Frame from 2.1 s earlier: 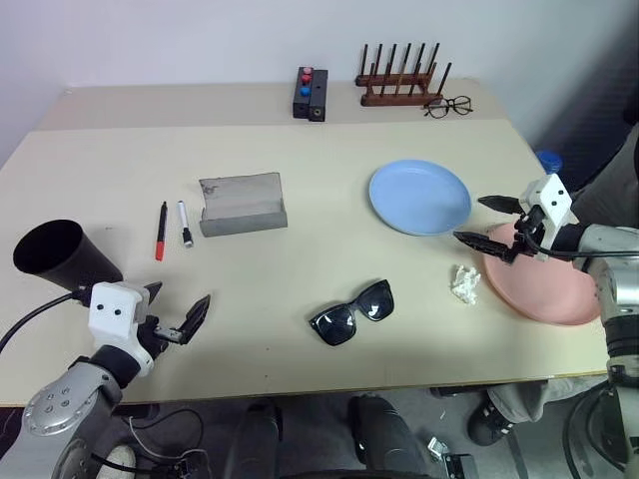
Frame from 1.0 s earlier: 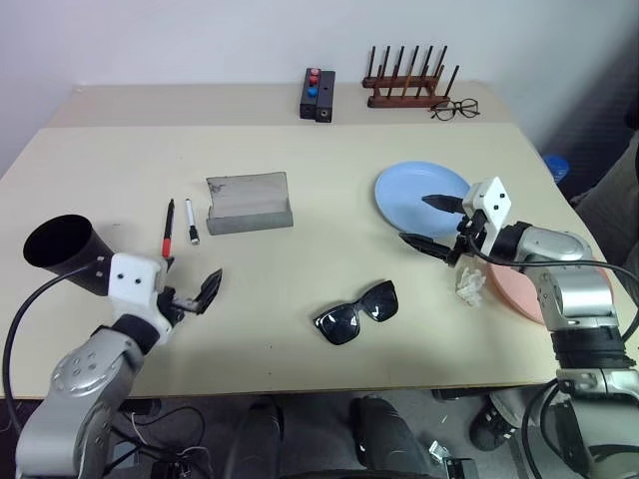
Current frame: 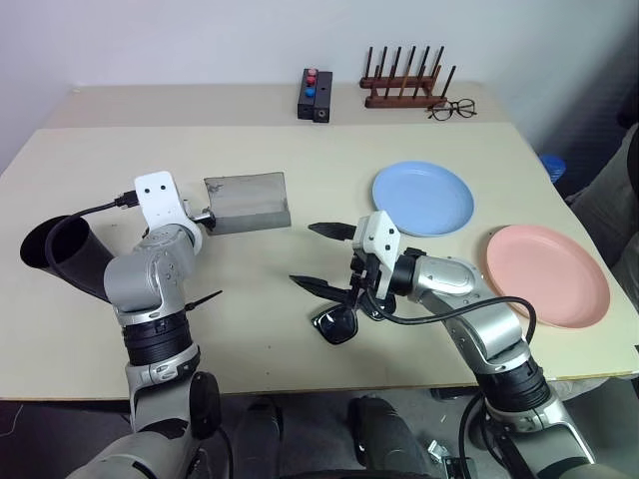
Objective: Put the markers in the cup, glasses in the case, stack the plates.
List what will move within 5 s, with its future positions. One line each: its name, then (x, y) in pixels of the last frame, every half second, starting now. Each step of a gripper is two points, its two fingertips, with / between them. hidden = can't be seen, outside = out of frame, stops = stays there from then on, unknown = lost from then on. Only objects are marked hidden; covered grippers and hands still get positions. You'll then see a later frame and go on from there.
gray glasses case: (246, 204) (246, 204) (247, 204) (249, 204) (249, 205) (255, 205) (261, 205) stops
left gripper: (157, 221)/(209, 211) (158, 222)/(205, 210) (160, 223)/(204, 210) (163, 224)/(203, 209) (164, 224)/(203, 209) (171, 224)/(209, 211) (177, 225)/(215, 212) (179, 227)/(211, 215) (178, 226)/(202, 215) (181, 214)/(187, 212) (108, 124)/(116, 121)
right gripper: (308, 227)/(289, 276) (309, 232)/(291, 281) (311, 237)/(294, 286) (313, 241)/(296, 288) (313, 241)/(296, 288) (315, 241)/(296, 288) (316, 241)/(297, 288) (317, 242)/(298, 288) (318, 242)/(298, 287) stops

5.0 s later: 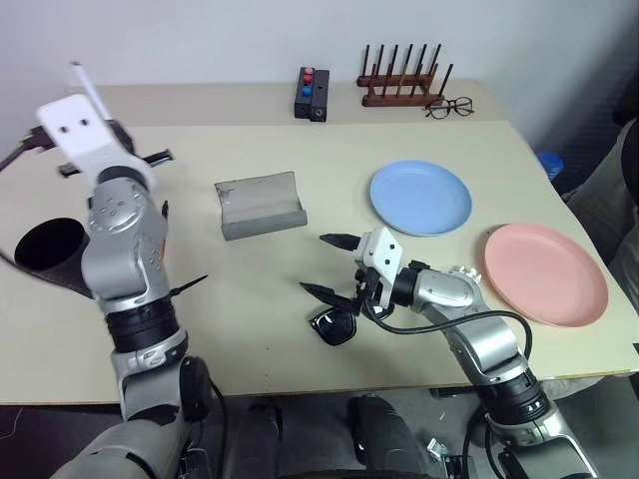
white marker with black cap: (103, 113) hidden (30, 212) (35, 215) hidden hidden hidden (72, 273) (72, 273) (72, 273) hidden
black marker with red cap: (165, 229) (165, 229) (165, 229) (165, 229) (165, 229) (165, 229) (165, 229) (165, 229) (169, 223) (90, 118) (30, 164)
left gripper: (108, 124)/(116, 121) (0, 181)/(5, 176) (27, 210)/(35, 206) (38, 222)/(47, 218) (14, 228)/(69, 205) (37, 224)/(91, 201) (84, 221)/(128, 202) (132, 218)/(166, 203) (161, 216)/(168, 214) (89, 120)/(96, 117) (27, 162)/(36, 159)
right gripper: (318, 237)/(299, 283) (319, 228)/(301, 274) (300, 208)/(281, 263) (289, 211)/(273, 269) (286, 213)/(270, 273) (287, 214)/(270, 273) (289, 216)/(271, 273) (292, 218)/(273, 273) stops

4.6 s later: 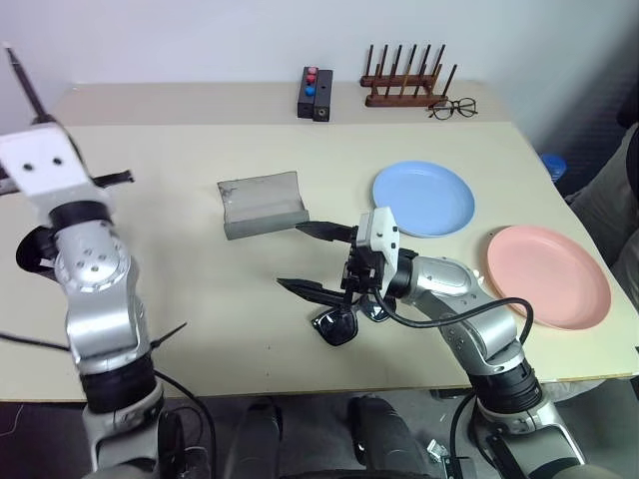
black marker with red cap: (39, 110) (28, 177) (29, 217) hidden hidden hidden hidden hidden hidden hidden hidden
gray glasses case: (262, 206) (262, 206) (262, 206) (262, 206) (262, 206) (262, 206) (262, 226) (263, 247) (268, 260) stops
left gripper: (41, 118)/(50, 115) (23, 173)/(32, 170) (19, 208)/(28, 204) (23, 220)/(68, 201) (120, 201)/(161, 204) (214, 194)/(247, 216) (223, 227)/(245, 245) (232, 261)/(243, 275) (241, 284)/(248, 300) (248, 297)/(257, 319) (255, 311)/(266, 339)
right gripper: (295, 226)/(277, 279) (290, 222)/(272, 278) (288, 220)/(270, 276) (288, 219)/(270, 275) (289, 217)/(271, 271) (291, 214)/(273, 267) (298, 217)/(281, 271) (306, 220)/(290, 275) (315, 232)/(304, 284) (327, 246)/(326, 297) (340, 261)/(348, 310)

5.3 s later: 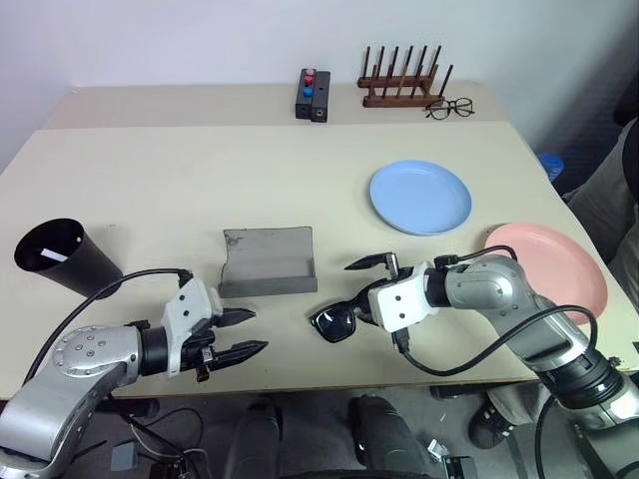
black sunglasses: (354, 312) (355, 306) (334, 280) (332, 278) (332, 278) (332, 279) (331, 280) (338, 275) (349, 270) (371, 270) (366, 278)
left gripper: (256, 313)/(269, 342) (249, 300)/(264, 327) (250, 295)/(266, 320) (242, 291)/(256, 314) (229, 290)/(247, 310) (231, 287)/(250, 305) (235, 287)/(253, 305) (234, 286)/(253, 304) (222, 279)/(243, 294) (211, 276)/(235, 291) (231, 270)/(252, 288)
right gripper: (343, 268)/(355, 315) (347, 278)/(355, 303) (352, 293)/(355, 299) (352, 275)/(357, 289) (337, 248)/(345, 269) (328, 260)/(336, 277) (327, 267)/(330, 275) (334, 264)/(337, 270) (344, 260)/(347, 266) (366, 260)/(369, 268) (365, 252)/(366, 272)

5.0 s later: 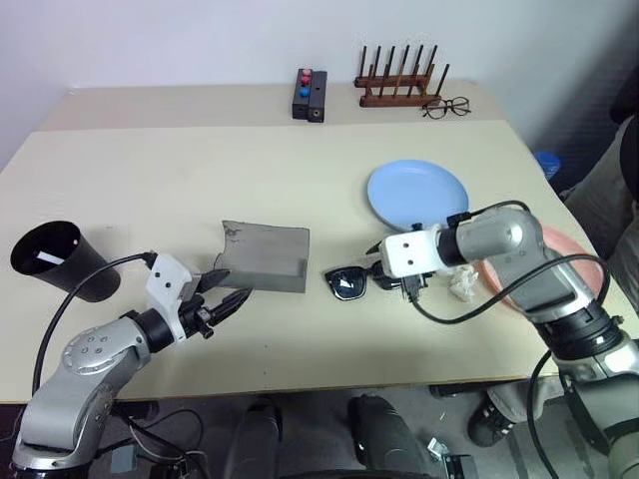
gray glasses case: (264, 257) (264, 257) (264, 257) (264, 257) (264, 257) (264, 257) (264, 257) (264, 257) (267, 258) (276, 260) (281, 260)
black sunglasses: (366, 278) (366, 279) (365, 274) (369, 281) (370, 281) (372, 279) (349, 267) (290, 240) (259, 227) (284, 252) (281, 261)
left gripper: (231, 270)/(252, 288) (244, 273)/(264, 291) (244, 278)/(263, 296) (245, 275)/(265, 293) (245, 275)/(265, 293) (247, 276)/(267, 295) (236, 281)/(256, 300) (203, 293)/(225, 310) (195, 301)/(218, 319) (198, 295)/(222, 313) (204, 290)/(227, 307)
right gripper: (365, 252)/(366, 272) (357, 267)/(366, 292) (358, 261)/(366, 283) (362, 256)/(368, 277) (364, 261)/(369, 280) (369, 264)/(372, 275) (351, 255)/(352, 263) (296, 228)/(297, 236) (264, 216)/(266, 224) (287, 242)/(289, 250) (281, 252)/(282, 260)

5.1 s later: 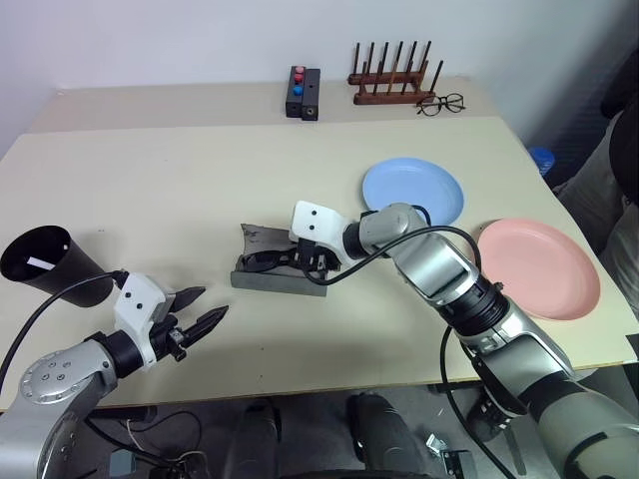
gray glasses case: (282, 260) (282, 260) (285, 260) (287, 264) (285, 270) stops
blue plate: (420, 198) (420, 198) (420, 198) (420, 198) (420, 198) (420, 198) (420, 198) (425, 193) (451, 171) (516, 196) (542, 250)
left gripper: (206, 288)/(229, 305) (206, 285)/(229, 302) (213, 245)/(226, 253) (231, 228)/(238, 233) (255, 243)/(261, 248) (272, 258)/(276, 264) (276, 252)/(278, 257) (266, 278)/(268, 283) (281, 268)/(283, 273) (290, 267)/(292, 271) (296, 267)/(298, 271)
right gripper: (280, 254)/(281, 261) (288, 231)/(290, 237) (306, 211)/(307, 216) (318, 228)/(319, 233) (330, 260)/(331, 265) (344, 265)/(345, 269) (371, 227)/(371, 232) (404, 226)/(399, 235) (432, 208)/(428, 215) (483, 220)/(477, 233) (499, 248)/(489, 273)

